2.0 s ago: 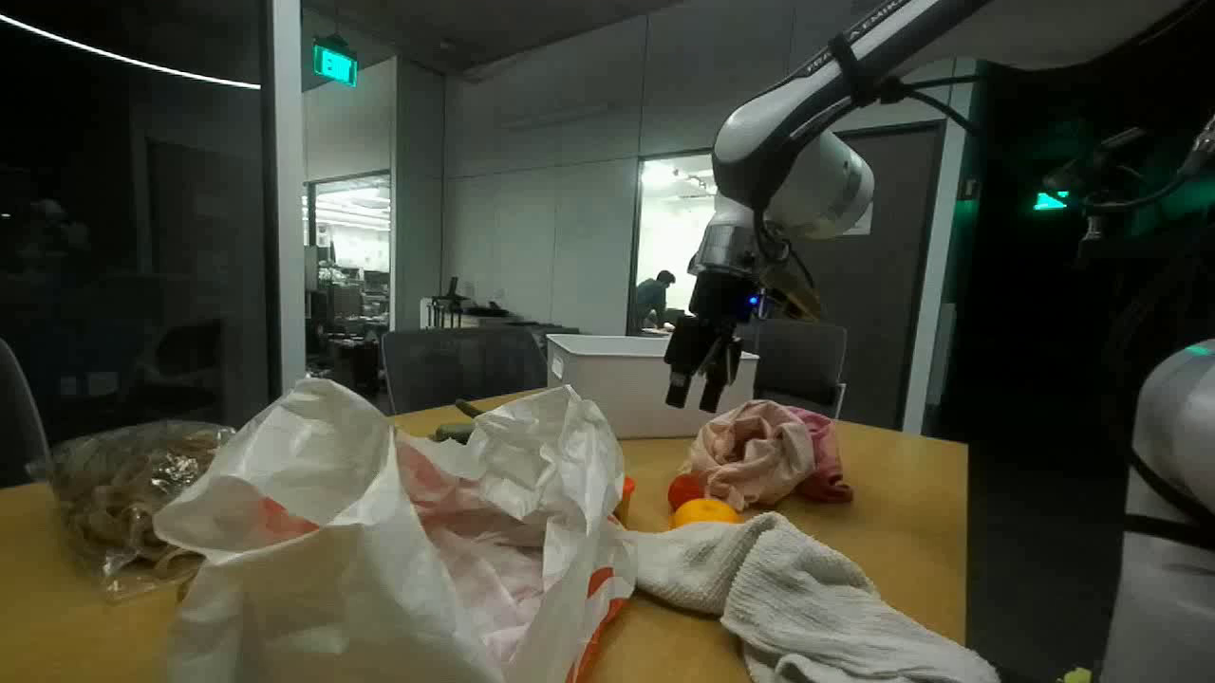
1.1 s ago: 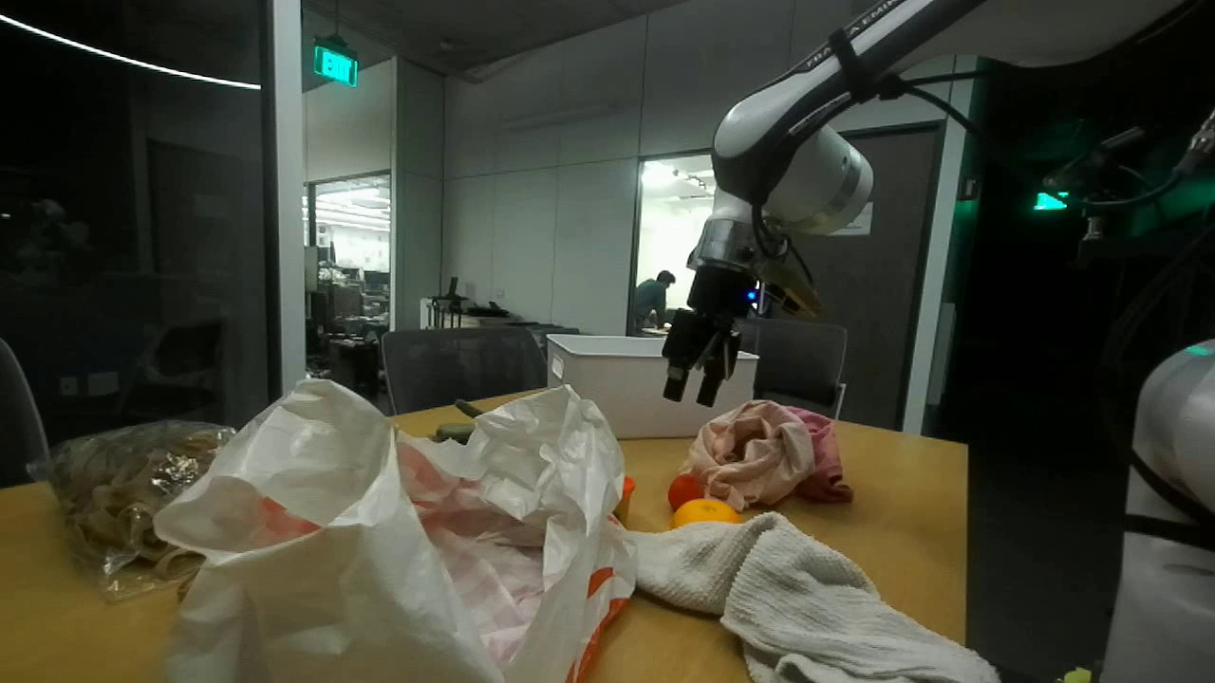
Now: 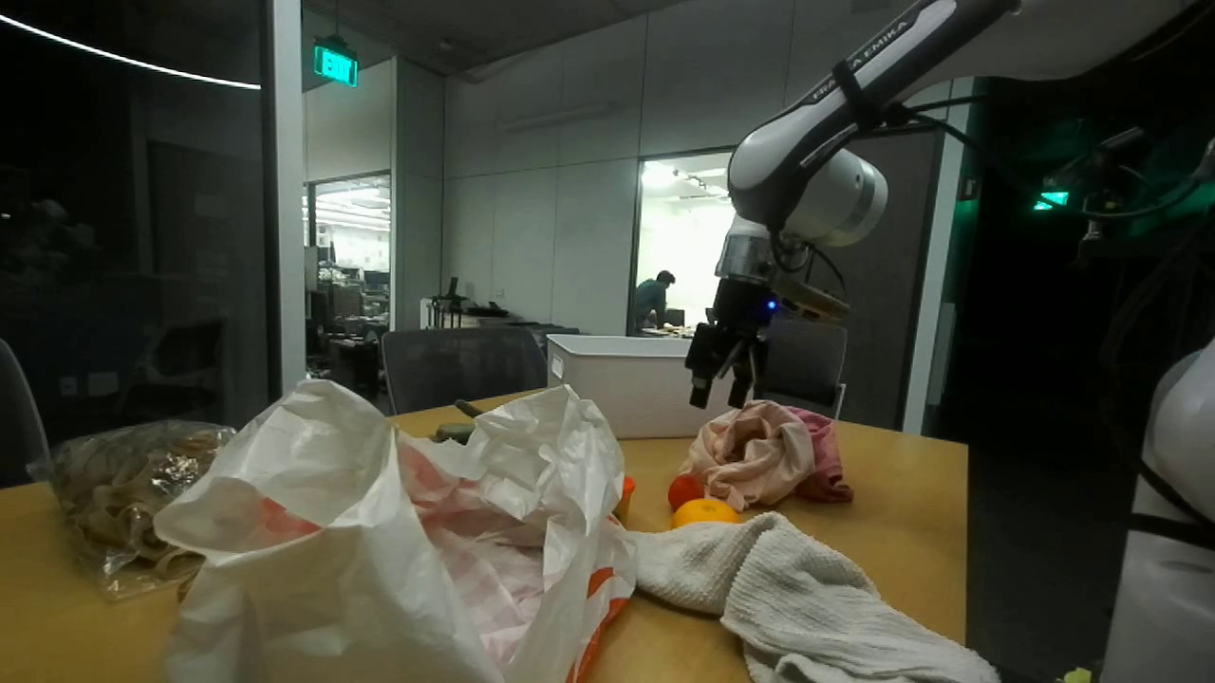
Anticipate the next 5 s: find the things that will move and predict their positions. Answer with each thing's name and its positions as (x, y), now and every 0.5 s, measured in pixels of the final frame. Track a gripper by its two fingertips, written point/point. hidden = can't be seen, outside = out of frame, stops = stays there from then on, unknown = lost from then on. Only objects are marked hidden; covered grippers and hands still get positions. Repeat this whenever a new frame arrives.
peach cloth: (750, 455) (750, 456) (750, 461) (750, 460) (744, 452) (721, 405) (688, 373) (654, 342) (598, 338) (530, 371) (518, 418)
gripper: (735, 407)/(701, 408) (777, 432)/(739, 439) (777, 449)/(745, 473) (770, 462)/(749, 477) (756, 455)/(751, 458) (739, 377)/(733, 378) (709, 327)/(704, 327) (676, 299)/(673, 299) (611, 290)/(610, 291) (541, 311)/(542, 314) (499, 300)/(499, 304)

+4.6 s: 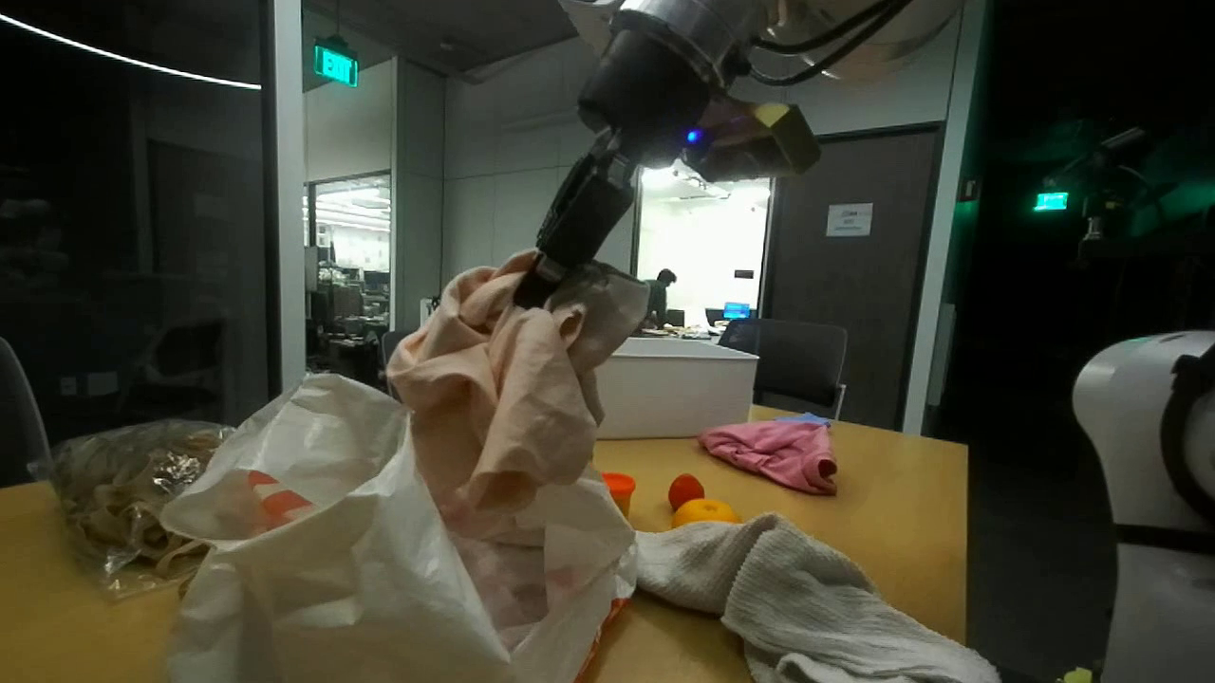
peach cloth: (516, 378) (518, 428) (520, 479) (517, 523) (490, 541) (483, 556) stops
gripper: (525, 304)/(526, 308) (501, 321)/(502, 325) (521, 449)/(523, 455) (474, 474)/(477, 480) (448, 489)/(451, 496) (464, 558)/(467, 566) (454, 486)/(460, 517) (552, 354)/(544, 369) (663, 353)/(641, 355) (727, 365)/(692, 362) (761, 402)/(718, 402)

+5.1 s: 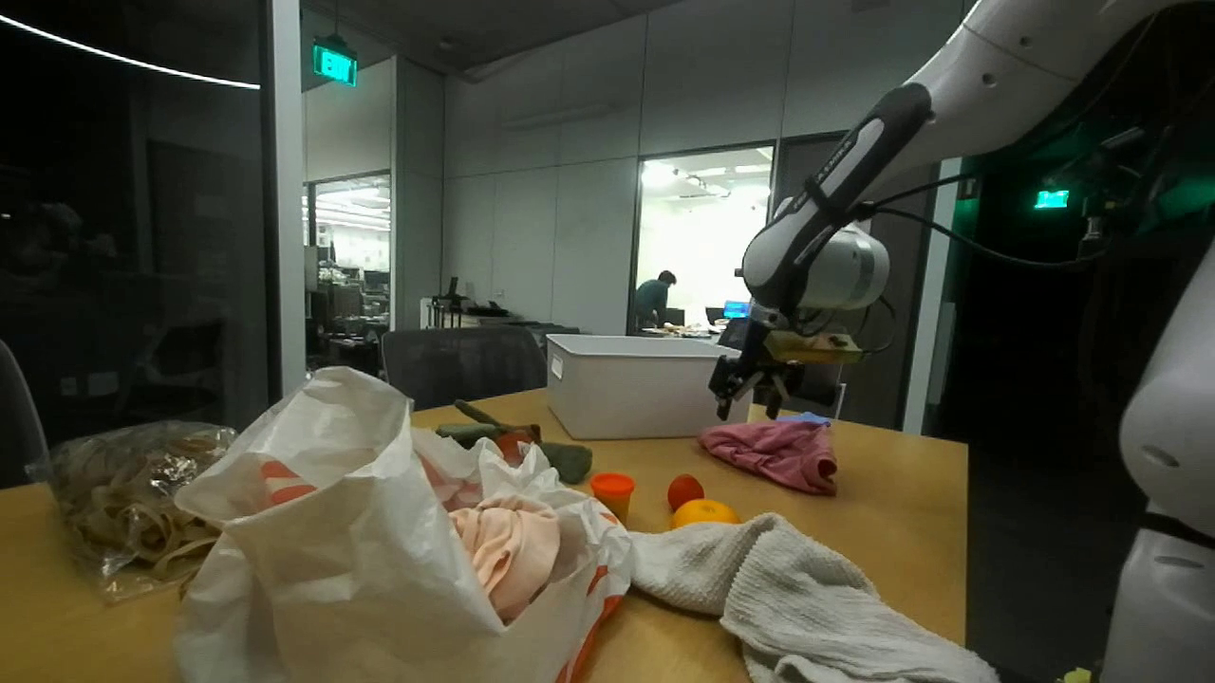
pink cloth: (775, 455) (783, 457) (775, 457) (747, 444) (683, 405) (618, 365) (559, 351) (540, 407) (568, 474) (575, 481) (586, 503)
gripper: (769, 416)/(724, 418) (789, 449)/(743, 457) (781, 463)/(748, 471) (754, 467)/(743, 469) (684, 415)/(680, 416) (616, 343)/(613, 344) (541, 329)/(538, 328) (514, 392)/(512, 391) (557, 472)/(556, 472) (567, 471)/(566, 470) (568, 502)/(567, 501)

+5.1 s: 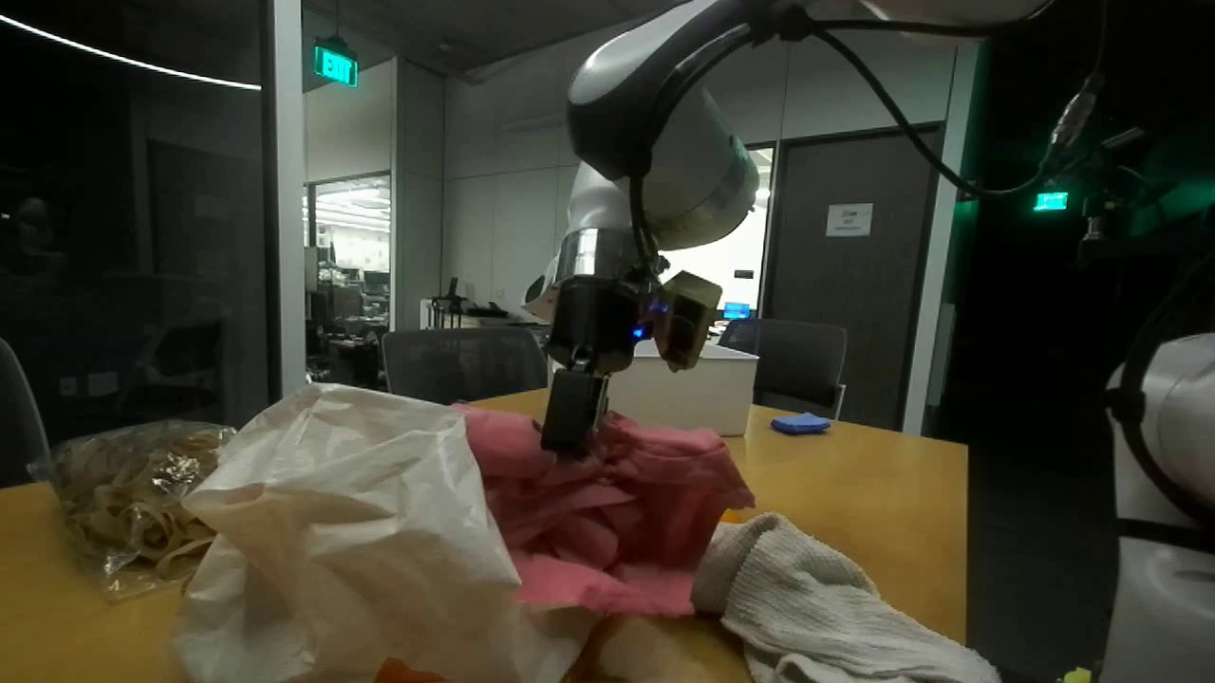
peach cloth: hidden hidden (448, 582) (430, 588) (415, 592) (422, 591) stops
pink cloth: (589, 508) (550, 532) (482, 493) (456, 514) (434, 532) (446, 538) (458, 543) stops
white plastic bag: (397, 558) (388, 555) (376, 544) (362, 543) (349, 543) stops
gripper: (568, 515)/(567, 515) (525, 551)/(525, 553) (443, 495)/(443, 498) (370, 516)/(370, 520) (402, 555)/(402, 558) (417, 586)/(417, 589) (417, 556)/(411, 568) (453, 452)/(441, 445) (561, 397)/(549, 372) (583, 400)/(575, 375) (661, 504)/(654, 496)

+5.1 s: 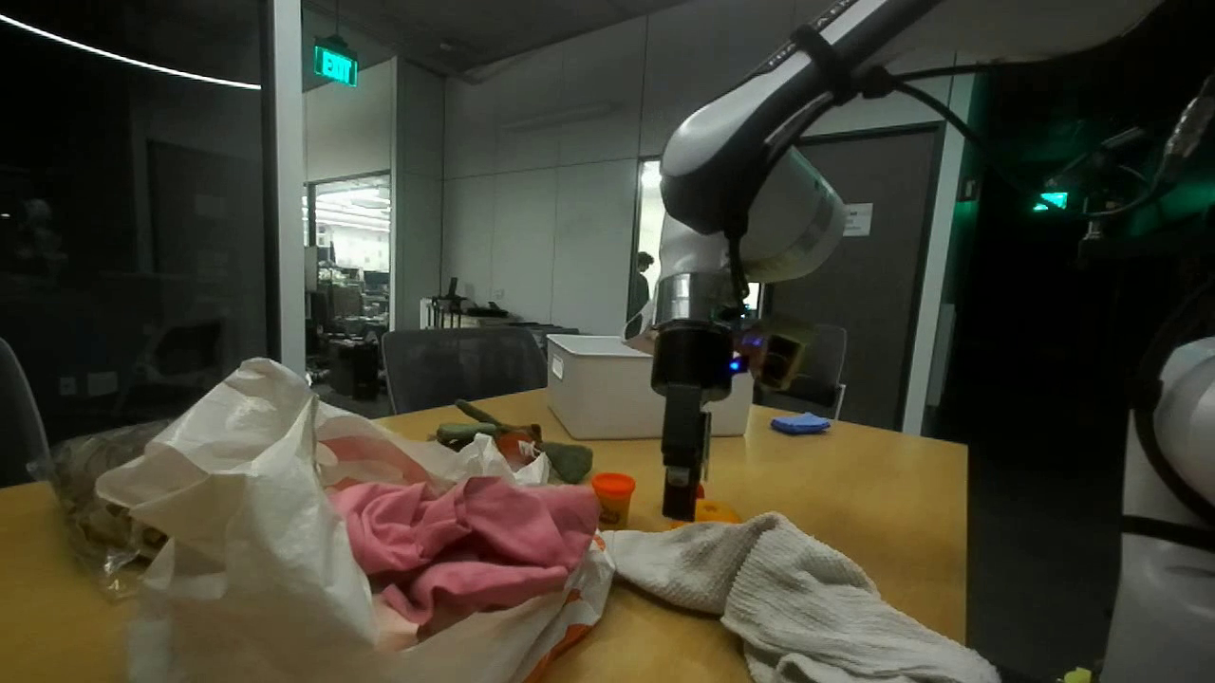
white knit towel: (797, 603) (797, 603) (797, 604) (793, 605) (789, 607) (804, 608) (786, 594) (718, 545) (606, 428) (497, 370) (393, 400)
gripper: (684, 521)/(680, 520) (753, 518)/(752, 521) (813, 558)/(817, 557) (781, 573)/(793, 588) (772, 588)/(778, 600) (831, 617)/(837, 618) (786, 571)/(796, 574) (706, 505)/(718, 513) (605, 334)/(612, 343) (490, 285)/(492, 297) (392, 311)/(392, 325)

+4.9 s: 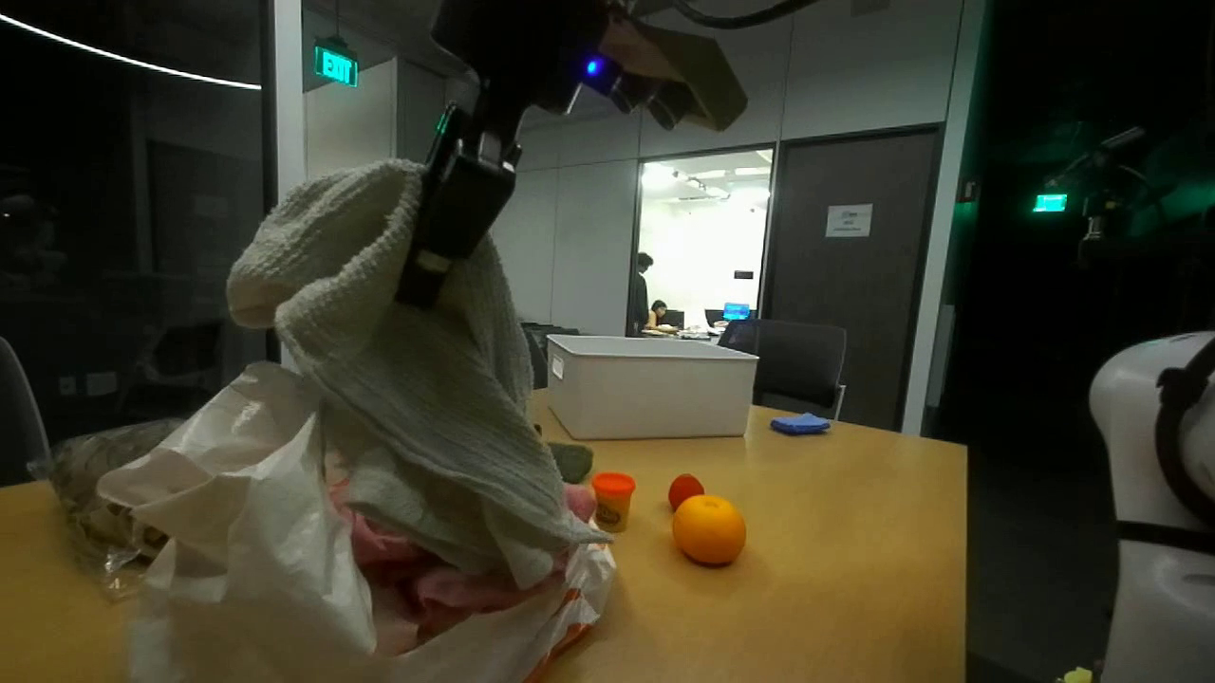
pink cloth: (461, 548) (468, 561) (469, 566) (469, 567) (467, 562) (468, 564) (468, 569) (469, 573) (477, 571) (473, 577) (466, 590)
white knit towel: (414, 374) (336, 472) (369, 500) (415, 495) (427, 439) (416, 439) (400, 462) (405, 476) (461, 503) (473, 530) (452, 531)
white plastic bag: (349, 544) (349, 571) (352, 573) (362, 569) (362, 559) (360, 559) (359, 563) (360, 563) (363, 555) (350, 555) (341, 557)
gripper: (411, 286)/(412, 299) (319, 390)/(315, 406) (361, 449)/(358, 467) (421, 423)/(421, 440) (417, 358)/(418, 375) (404, 276)/(404, 295) (383, 357)/(383, 377) (381, 394)/(380, 414) (491, 462)/(491, 477) (499, 545)/(503, 561) (493, 457)/(498, 472)

